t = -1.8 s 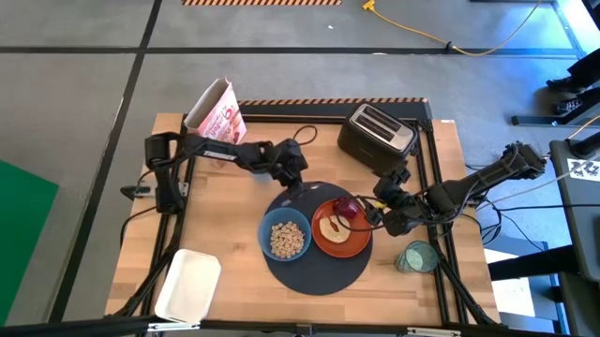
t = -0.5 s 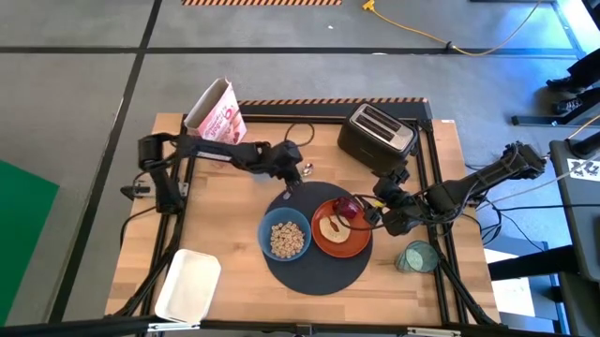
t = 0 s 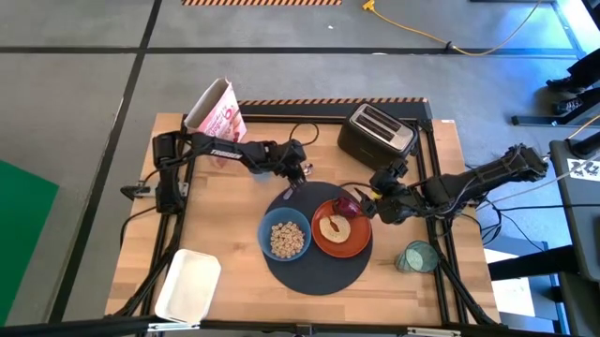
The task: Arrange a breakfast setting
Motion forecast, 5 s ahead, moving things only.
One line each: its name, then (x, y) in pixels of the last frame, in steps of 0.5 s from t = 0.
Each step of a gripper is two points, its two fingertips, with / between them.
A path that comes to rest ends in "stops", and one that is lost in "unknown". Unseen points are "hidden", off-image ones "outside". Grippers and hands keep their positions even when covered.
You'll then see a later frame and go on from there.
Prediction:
metal spoon: (297, 183) (299, 183) (299, 183) (299, 183) (298, 180) (300, 192) hidden hidden (307, 201) stops
robot's left gripper: (299, 171)/(303, 176) (300, 174)/(303, 179) (304, 170)/(307, 176) (303, 177)/(306, 182) (304, 176)/(304, 177) (306, 186)/(307, 187) (308, 193)/(308, 194) (309, 186)/(309, 187) (311, 190)/(313, 193) (306, 177)/(311, 186) (290, 205)/(292, 215)
robot's right gripper: (355, 188)/(370, 169) (355, 187)/(371, 167) (356, 187)/(371, 167) (356, 187)/(371, 167) (356, 187)/(372, 167) (357, 188)/(373, 168) (356, 188)/(372, 169) (356, 189)/(371, 170) (356, 189)/(371, 170) (356, 190)/(371, 170) (376, 229)/(389, 212)

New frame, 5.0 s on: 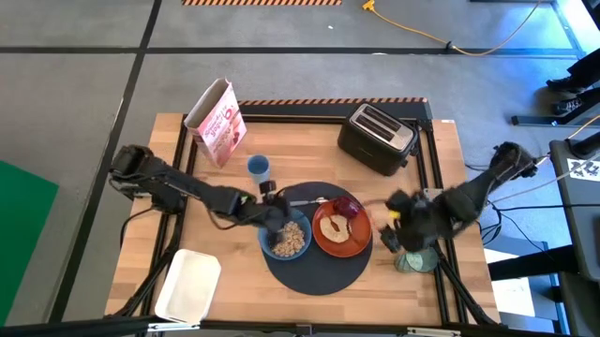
green glass of milk: (416, 257) hidden hidden hidden hidden hidden hidden (335, 249) (329, 248) (320, 248) (318, 251)
robot's left gripper: (290, 205)/(292, 215) (292, 210)/(291, 221) (305, 199)/(304, 210) (304, 202)/(303, 212) (304, 204)/(302, 214) (303, 203)/(302, 213) (293, 196)/(293, 206) (282, 188)/(284, 199) (279, 190)/(280, 200) stops
robot's right gripper: (376, 229)/(389, 212) (396, 257)/(408, 247) (391, 258)/(405, 252) (391, 265)/(405, 258) (396, 261)/(411, 255) (403, 264)/(404, 264) (381, 261)/(382, 261) (340, 260)/(340, 260) (326, 265)/(326, 265) (322, 262)/(322, 261) (322, 268)/(322, 260)

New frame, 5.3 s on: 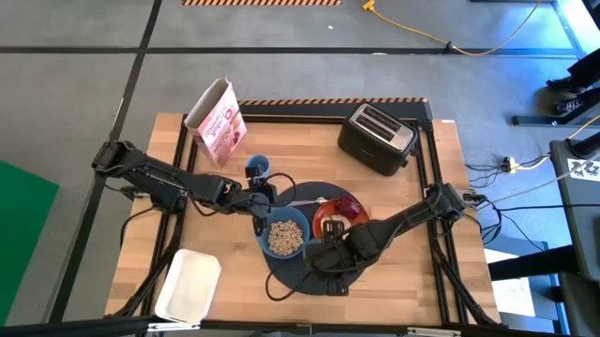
robot's left gripper: (276, 188)/(277, 198) (275, 179)/(276, 191) (262, 174)/(262, 186) (260, 160)/(262, 170) (244, 165)/(245, 175) (239, 173)/(238, 182) (236, 174)/(236, 183) (236, 174)/(236, 183) (239, 183)/(238, 193) stops
robot's right gripper: (325, 270)/(324, 251) (344, 215)/(350, 195) (340, 198)/(342, 181) (355, 177)/(355, 162) (368, 182)/(369, 169) (369, 201)/(368, 187) (373, 197)/(372, 183) (378, 190)/(377, 177) (376, 189)/(377, 177) (376, 196)/(375, 183) (376, 196)/(375, 183)

